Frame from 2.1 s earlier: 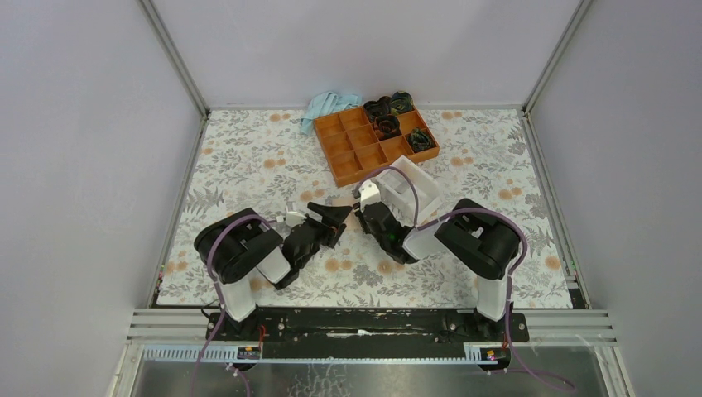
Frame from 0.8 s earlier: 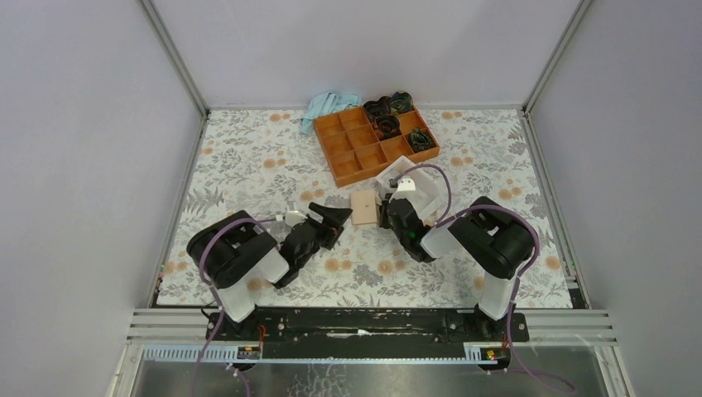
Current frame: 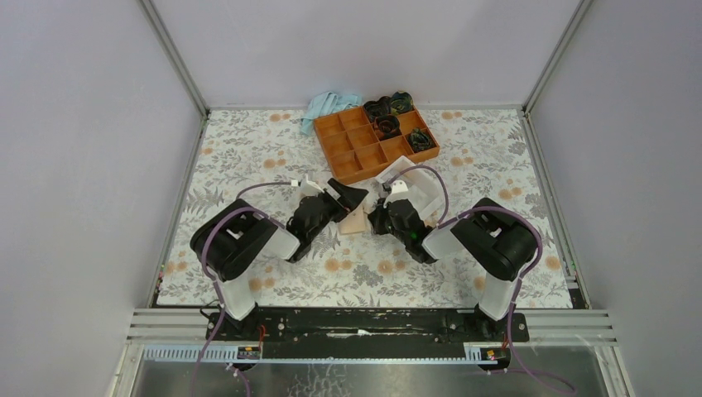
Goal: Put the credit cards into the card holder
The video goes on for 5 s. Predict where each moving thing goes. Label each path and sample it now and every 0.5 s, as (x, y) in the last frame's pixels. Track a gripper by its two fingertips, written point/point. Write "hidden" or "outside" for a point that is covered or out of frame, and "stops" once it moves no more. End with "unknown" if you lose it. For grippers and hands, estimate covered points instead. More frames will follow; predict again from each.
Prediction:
robot's left gripper: (350, 199)/(363, 188) (351, 201)/(366, 190) (346, 205)/(361, 194) (349, 202)/(364, 193) (356, 211)/(372, 202) (357, 210)/(372, 200) (354, 207)/(370, 196) (340, 207)/(354, 195) (325, 219)/(335, 203) stops
robot's right gripper: (369, 215)/(369, 215) (371, 218)/(371, 218) (372, 219)/(372, 219) (372, 219)/(372, 219) (376, 221)/(376, 221) (371, 223)/(371, 223) (367, 224)/(374, 221) (363, 214)/(370, 211) (353, 202)/(361, 199) (360, 212)/(368, 209) (359, 212)/(366, 210)

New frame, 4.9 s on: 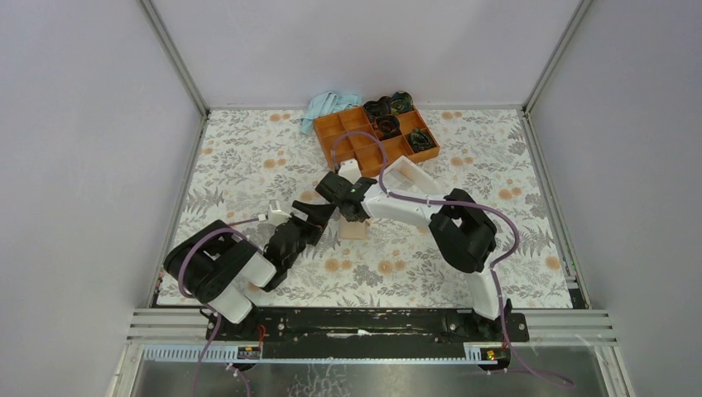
robot's left gripper: (325, 219)/(332, 203) (325, 218)/(332, 202) (325, 219)/(332, 202) (325, 219)/(332, 203) (327, 221)/(334, 205) (328, 219)/(335, 203) (330, 222)/(335, 206) (332, 221)/(335, 208) (332, 221)/(333, 218) stops
robot's right gripper: (359, 212)/(366, 210) (360, 214)/(366, 212) (361, 214)/(364, 213) (359, 216)/(362, 214) (357, 217)/(360, 215) (357, 215)/(357, 215) (354, 217)/(354, 217) stops

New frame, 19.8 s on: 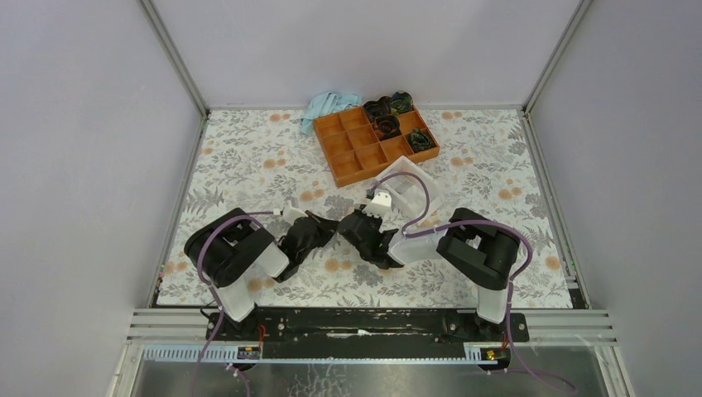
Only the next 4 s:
robot's left gripper: (338, 221)/(338, 221) (338, 221)/(338, 221) (339, 220)/(339, 220) (338, 220)/(338, 220) (346, 213)/(347, 213) (359, 221)/(360, 220) (354, 223)/(355, 222) (339, 219)/(342, 218) (304, 200)/(329, 192)
robot's right gripper: (358, 222)/(358, 222) (352, 222)/(362, 223) (362, 226)/(373, 225) (363, 223)/(374, 220) (380, 221)/(389, 219) (393, 235)/(402, 234) (386, 231)/(395, 231) (386, 230)/(396, 230) (392, 210)/(424, 207)

